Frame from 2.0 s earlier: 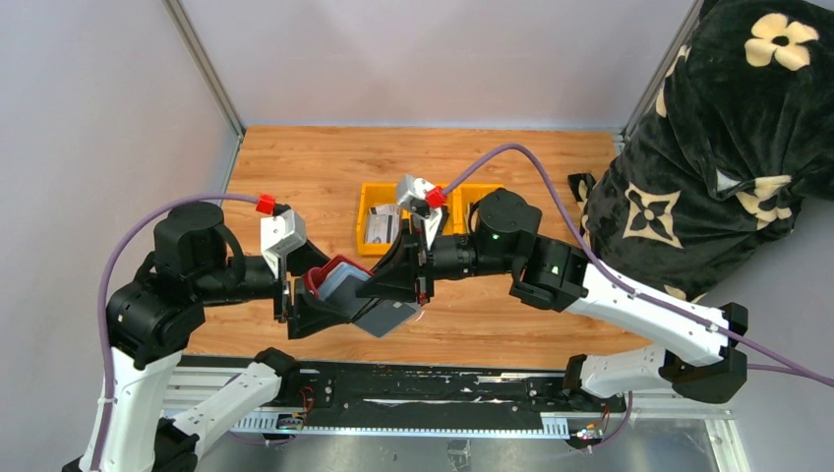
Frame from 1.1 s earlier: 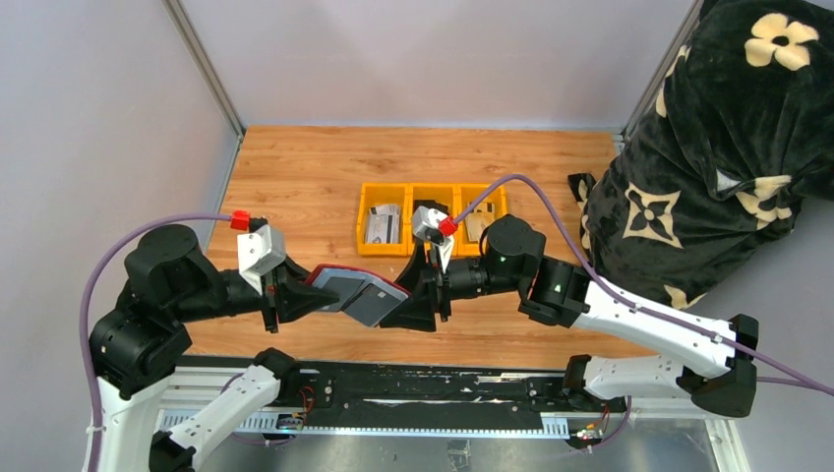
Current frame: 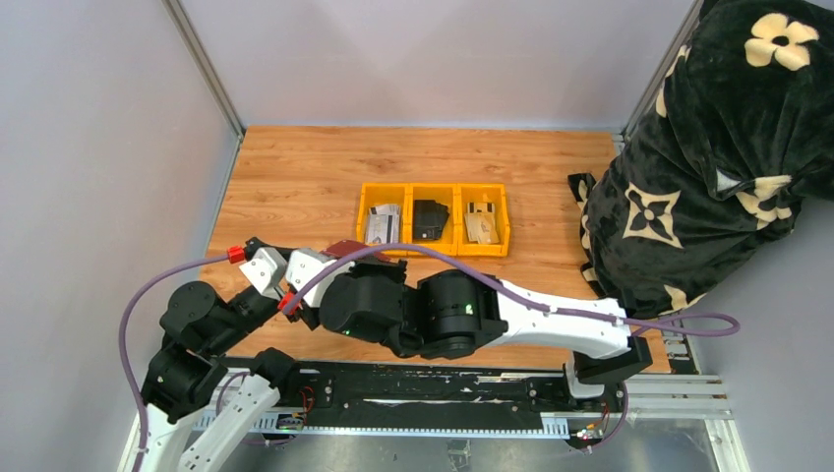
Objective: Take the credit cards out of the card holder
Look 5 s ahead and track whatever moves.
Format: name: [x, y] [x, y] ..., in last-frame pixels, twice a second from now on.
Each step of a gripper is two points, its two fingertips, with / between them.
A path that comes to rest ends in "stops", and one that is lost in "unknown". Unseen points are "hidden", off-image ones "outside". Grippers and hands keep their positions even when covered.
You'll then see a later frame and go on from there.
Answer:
red card holder: [347, 262] [332, 263] [339, 281] [346, 298] [359, 302] [373, 287] [373, 268] [372, 266] [362, 267] stops
black credit card: hidden hidden hidden hidden [340, 304] [355, 289] [358, 270] stops
robot's left gripper: [311, 248]/[344, 283] [294, 248]/[330, 279] [297, 258]/[317, 276] [336, 291]/[340, 303] [347, 300]/[348, 302] [361, 282]/[362, 283] [364, 262]/[364, 262] [363, 264]/[363, 264] [358, 261]/[360, 265] [361, 260]/[362, 263] [362, 254]/[363, 257]
robot's right gripper: [365, 260]/[366, 257] [349, 261]/[350, 258] [353, 287]/[354, 283] [384, 300]/[384, 297] [390, 307]/[390, 302] [424, 253]/[438, 223] [379, 286]/[385, 268] [371, 284]/[374, 270] [361, 277]/[362, 271] [365, 274]/[364, 271] [368, 270]/[366, 267]

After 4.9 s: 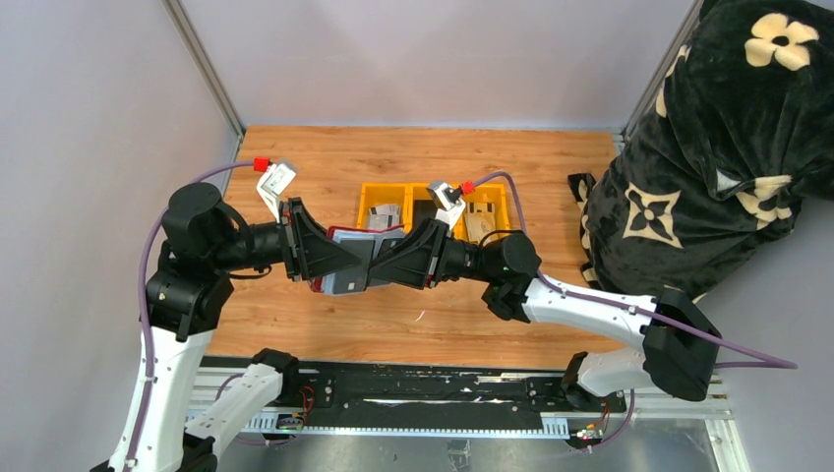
black credit card: [352, 266] [357, 267] [362, 269] [360, 270] [358, 271] [360, 270] [352, 270] [357, 271] [364, 269] [369, 267] [370, 265]
robot's right gripper: [369, 271]/[365, 267] [373, 269]/[373, 269] [380, 270]/[380, 270] [382, 280]/[379, 274] [376, 282]/[373, 275] [379, 285]/[375, 278] [366, 281]/[362, 276] [369, 278]/[369, 278] [380, 272]/[380, 272] [383, 270]/[383, 270] [388, 270]/[388, 270]

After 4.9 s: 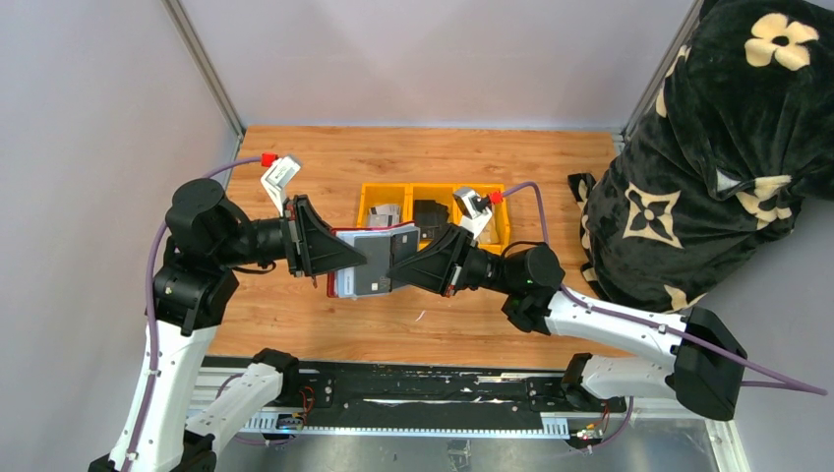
black credit card: [371, 265] [368, 265] [366, 265] [365, 267] [365, 270] [369, 271] [377, 269] [386, 270] [385, 267] [400, 269] [445, 234]
robot's right gripper: [388, 270]/[388, 270] [392, 271]/[392, 271] [392, 277]/[388, 271] [391, 271]/[386, 262] [379, 272]/[375, 267] [383, 267]/[383, 267] [392, 266]/[392, 266] [402, 268]/[402, 268] [399, 270]/[393, 264] [402, 267]/[402, 267] [463, 230]/[463, 230]

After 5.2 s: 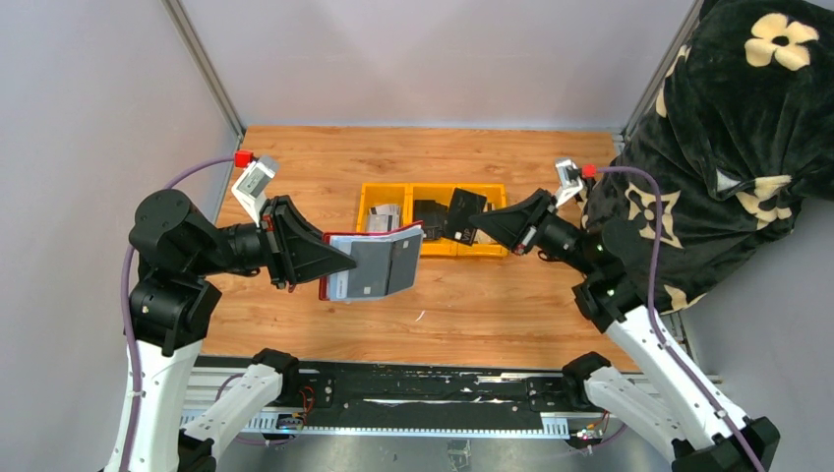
red card holder: [371, 263] [371, 263] [370, 268] [370, 270] [372, 258] [371, 247] [367, 241] [363, 247] [360, 279] [357, 298] [352, 287]
black credit card: [464, 216] [441, 211] [434, 216] [431, 220] [431, 220] [431, 220] [431, 220] [431, 220] hidden hidden [431, 220]
robot's left gripper: [356, 257]/[356, 259] [355, 257]/[355, 259] [352, 262]/[352, 264] [352, 264]/[352, 266] [352, 255]/[351, 257] [353, 240]/[353, 242] [353, 240]/[353, 250] [339, 232]/[350, 279] [349, 257]/[358, 297] [356, 288]/[357, 299] [354, 279]/[354, 282]
robot's right gripper: [469, 215]/[469, 215] [445, 210]/[445, 210] [425, 209]/[425, 209] [418, 204]/[436, 206] [424, 199]/[438, 191] [431, 262]/[409, 236] [406, 261]/[405, 259] [396, 253]/[396, 252] [385, 295]/[385, 294] [369, 295]/[370, 294] [385, 324]/[384, 289]

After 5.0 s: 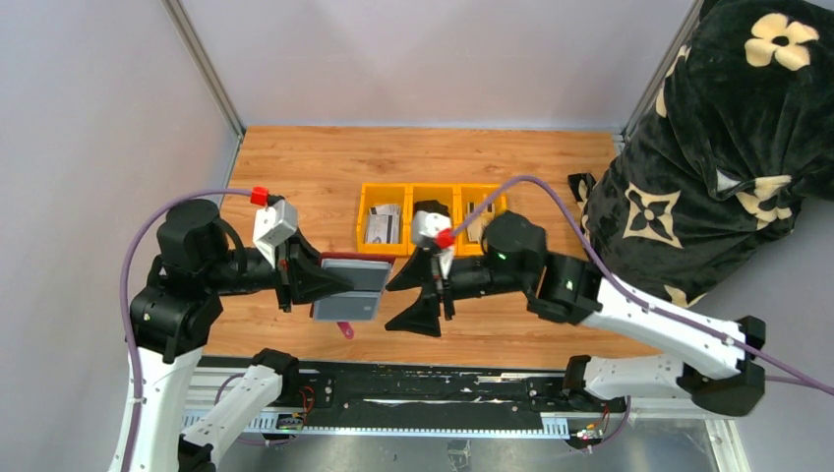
red card holder: [352, 287] [347, 260] [347, 256] [349, 266] [362, 276] [378, 290] [380, 273] [378, 251] [372, 245] [367, 239] [367, 239]
robot's left gripper: [354, 279]/[354, 282] [351, 252]/[351, 255] [349, 256]/[349, 258] [350, 261]/[350, 264] [356, 253]/[359, 288] [364, 285]/[364, 295] [364, 285]/[364, 288] [364, 245]/[365, 246] [359, 238]/[360, 240] [356, 238]/[357, 240] [352, 234]/[353, 239]
robot's right gripper: [384, 325]/[384, 290] [382, 294]/[380, 260] [384, 258]/[392, 231] [367, 273]/[366, 256] [378, 265]/[378, 264] [377, 292]/[377, 292] [374, 292]/[378, 263] [396, 274]/[401, 246] [369, 283]/[374, 261] [362, 266]/[366, 250] [358, 249]/[358, 248]

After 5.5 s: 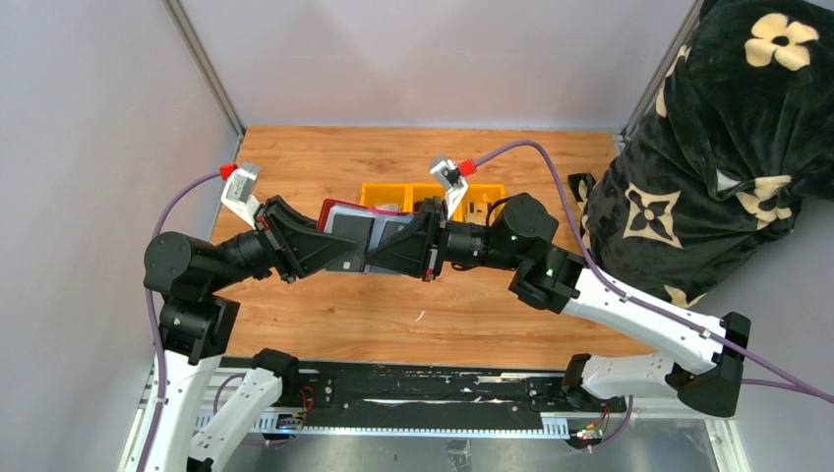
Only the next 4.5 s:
robot's right gripper: [366, 253]/[366, 253] [368, 252]/[369, 243] [359, 237]/[359, 237] [366, 243]/[366, 243] [373, 250]/[373, 245] [364, 240]/[364, 240] [381, 255]/[381, 255] [374, 260]/[373, 249] [366, 255]/[367, 241] [355, 237]/[355, 237]

